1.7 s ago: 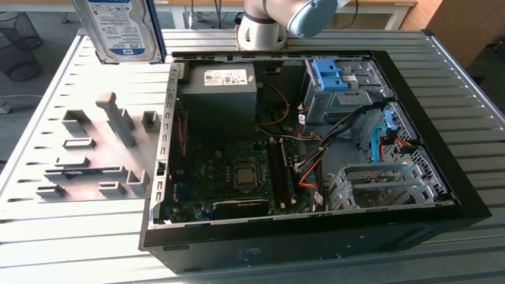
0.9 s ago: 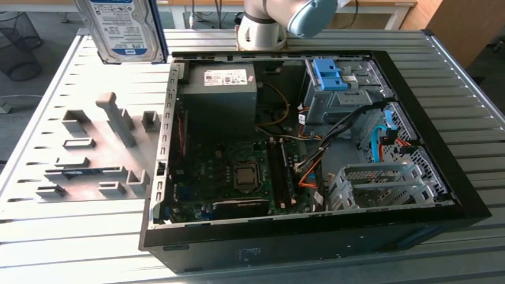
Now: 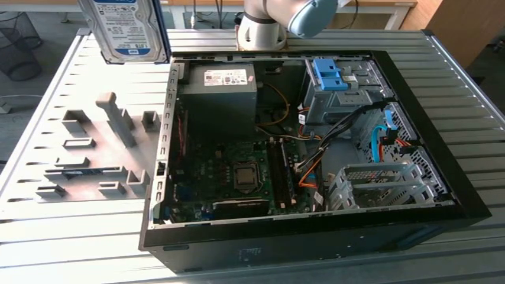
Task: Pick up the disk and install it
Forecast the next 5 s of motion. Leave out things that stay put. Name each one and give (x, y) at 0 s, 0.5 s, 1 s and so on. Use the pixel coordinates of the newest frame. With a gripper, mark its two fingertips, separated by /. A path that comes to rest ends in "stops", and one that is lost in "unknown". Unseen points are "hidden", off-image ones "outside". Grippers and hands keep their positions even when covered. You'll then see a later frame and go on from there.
hard disk in blue caddy: (125, 21) (130, 21) (134, 21) (139, 21) (142, 21) (146, 21) (149, 21) (154, 21) (161, 21) (172, 21) (179, 22)

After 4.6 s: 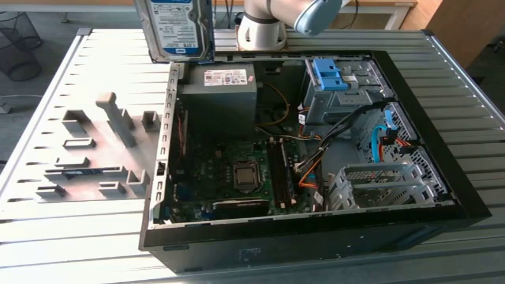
hard disk in blue caddy: (175, 21) (180, 22) (182, 24) (182, 28) (185, 32) (191, 34) (200, 35) (210, 37) (220, 38) (227, 42) (230, 48)
gripper: outside outside outside outside/(154, 3) outside/(153, 6) outside/(159, 9) outside/(176, 9) outside/(193, 10) (201, 1)/(200, 11) (203, 7)/(202, 17) (206, 13)/(205, 24)

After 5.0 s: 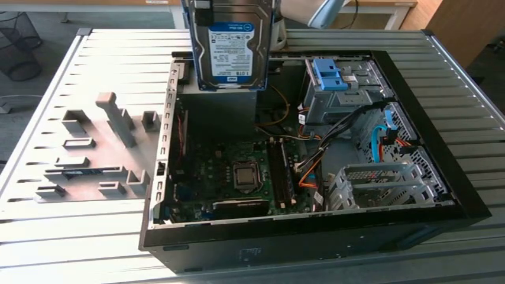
hard disk in blue caddy: (230, 48) (235, 53) (246, 56) (260, 58) (262, 60) (263, 62) (264, 63) (265, 65) stops
gripper: (206, 13)/(205, 24) (210, 18)/(209, 30) (221, 22)/(221, 34) (237, 24)/(237, 35) (240, 27)/(241, 39) (241, 30)/(241, 42) stops

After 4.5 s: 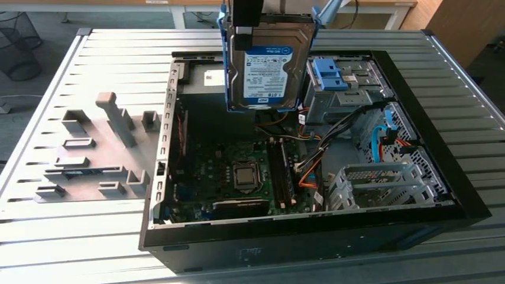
hard disk in blue caddy: (267, 69) (267, 68) (268, 66) (269, 65) (273, 65) (279, 66) (286, 67) (299, 68) (300, 74) (303, 83) (307, 92)
gripper: (241, 35)/(242, 48) (241, 31)/(242, 44) (242, 26)/(243, 39) (242, 27)/(243, 40) (242, 30)/(243, 43) (245, 31)/(247, 45) (258, 31)/(260, 45) (272, 32)/(274, 45) (273, 37)/(276, 50) (275, 45)/(278, 59) (277, 56)/(281, 71)

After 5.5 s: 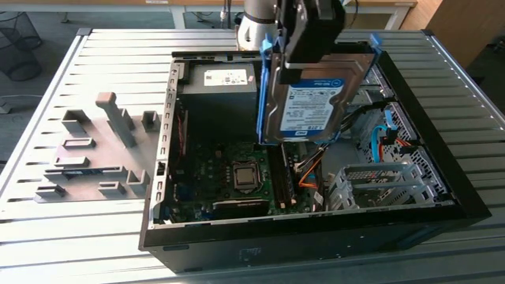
hard disk in blue caddy: (312, 101) (326, 103) (333, 110) (336, 121) (346, 130) (363, 132) (381, 132) (396, 133) (401, 134) (407, 136) (416, 137)
gripper: (282, 64)/(286, 80) (300, 65)/(304, 82) (303, 71)/(308, 88) (307, 82)/(312, 101) (314, 93)/(320, 112) (334, 94)/(341, 113) (353, 95)/(360, 114) (371, 97)/(380, 116) (377, 97)/(386, 116) (380, 100)/(389, 119) (392, 102)/(402, 121)

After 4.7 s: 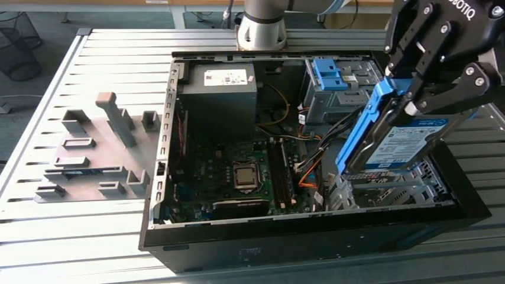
hard disk in blue caddy: (410, 136) (420, 138) (421, 140) (420, 143) (419, 144) (418, 145) (417, 147) (416, 148) stops
gripper: (384, 101)/(393, 120) (397, 103)/(407, 122) (398, 107)/(409, 126) (397, 109)/(407, 128) (397, 111)/(407, 130) (396, 113)/(406, 131) (395, 114)/(405, 133) (395, 115)/(404, 134) stops

